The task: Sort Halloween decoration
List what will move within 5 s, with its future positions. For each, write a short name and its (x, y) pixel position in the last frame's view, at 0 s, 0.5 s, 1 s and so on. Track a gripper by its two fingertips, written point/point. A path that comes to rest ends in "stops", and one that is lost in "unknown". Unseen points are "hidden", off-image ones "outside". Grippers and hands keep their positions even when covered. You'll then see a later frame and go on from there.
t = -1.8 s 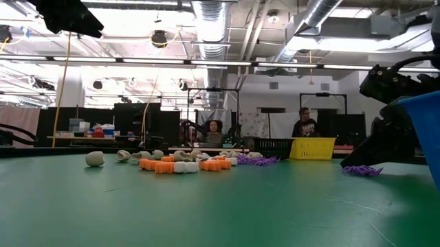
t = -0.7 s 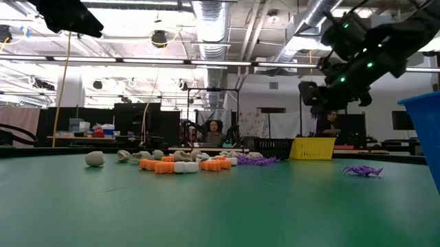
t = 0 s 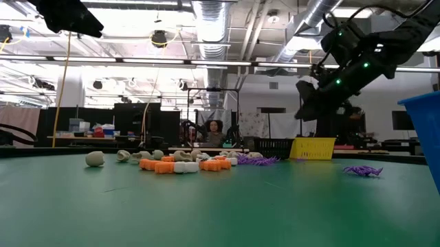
purple toy spider: (300, 160) (298, 161) (298, 161) (287, 159) (285, 159) (285, 159) (288, 146) (293, 124) (304, 121) hidden hidden
robot's right gripper: (294, 117)/(300, 119) (289, 134)/(296, 134) (292, 165)/(299, 164) (291, 156)/(292, 156) (283, 142)/(289, 143) (279, 156)/(290, 156) (282, 160)/(283, 160) (280, 128)/(280, 128) (305, 118)/(306, 118) (300, 119)/(311, 121) (290, 95)/(294, 101)

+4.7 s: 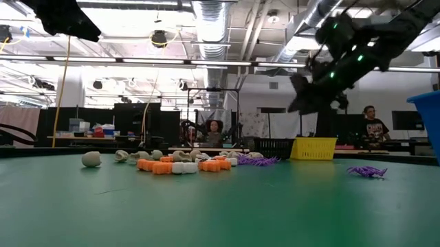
purple toy spider: (362, 172) (362, 172) (362, 172) (363, 172) (364, 172) (324, 143) (319, 102) (307, 99) (310, 112) hidden hidden
purple toy spider: (371, 172) (371, 172) (371, 172) (382, 173) (397, 175) (402, 176) stops
robot's right gripper: (286, 107)/(295, 110) (307, 96)/(309, 106) (348, 143)/(348, 151) (357, 172)/(358, 175) (356, 171)/(356, 171) (313, 136)/(313, 136) (309, 91)/(309, 91) (301, 97)/(301, 97) (309, 113)/(309, 113) (303, 109)/(306, 110) (288, 103)/(291, 108)

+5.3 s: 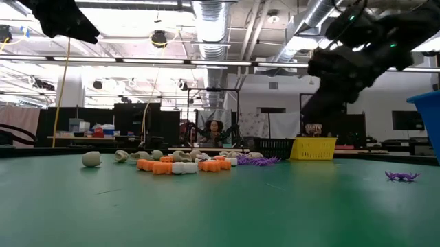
purple toy spider: (402, 176) (402, 176) (401, 176) (398, 174) (386, 161) (343, 116) (317, 102) (309, 116) hidden hidden hidden
robot's right gripper: (302, 112)/(302, 119) (361, 103)/(358, 113) (387, 156)/(381, 161) (393, 186)/(387, 186) (375, 169)/(375, 169) (317, 100)/(317, 100) (309, 100)/(309, 100) (304, 116)/(305, 116) (292, 106)/(298, 110) (277, 113)/(281, 116) (266, 141)/(268, 140)

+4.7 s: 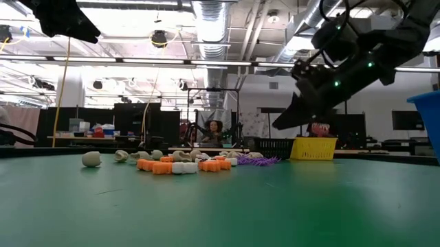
purple toy spider: (272, 161) (271, 160) (270, 157) (271, 140) (290, 106) (306, 121) hidden hidden hidden hidden hidden
robot's right gripper: (272, 125)/(275, 126) (266, 155)/(269, 154) (268, 156)/(269, 155) (264, 132)/(264, 132) (291, 98)/(291, 98) (301, 122)/(302, 122) (297, 122)/(304, 124) (270, 115)/(274, 116) (258, 138)/(261, 138) (262, 160)/(265, 158) (266, 160)/(267, 160)

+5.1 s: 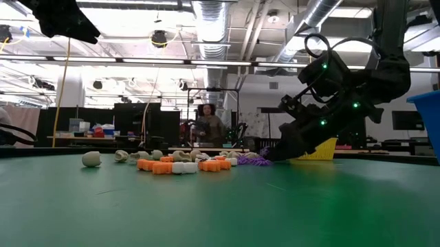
purple toy spider: (265, 154) (261, 146) (278, 137) (295, 127) hidden hidden hidden hidden hidden hidden hidden
purple toy spider: (258, 161) (258, 161) (258, 161) (258, 161) (258, 161) (258, 161) (258, 161) (258, 161) (260, 160) (270, 133) (283, 100)
robot's right gripper: (266, 160)/(266, 160) (263, 145)/(263, 145) (284, 105)/(284, 105) (305, 119)/(305, 119) (296, 118)/(303, 120) (267, 95)/(271, 100) (263, 134)/(266, 135) (255, 155)/(259, 154) (259, 158)/(260, 157) (256, 131)/(256, 131) (283, 96)/(283, 96)

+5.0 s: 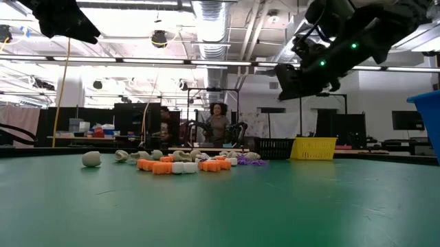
purple toy spider: (283, 100) (306, 120) hidden hidden hidden hidden hidden hidden hidden hidden hidden
robot's right gripper: (283, 96)/(283, 96) (305, 118)/(305, 118) (301, 122)/(307, 122) (278, 116)/(284, 118) (257, 128)/(259, 129) (253, 157)/(257, 156) (260, 162)/(263, 161) (258, 158)/(258, 158) (255, 136)/(255, 136) (247, 128)/(252, 129) (253, 130)/(258, 132)

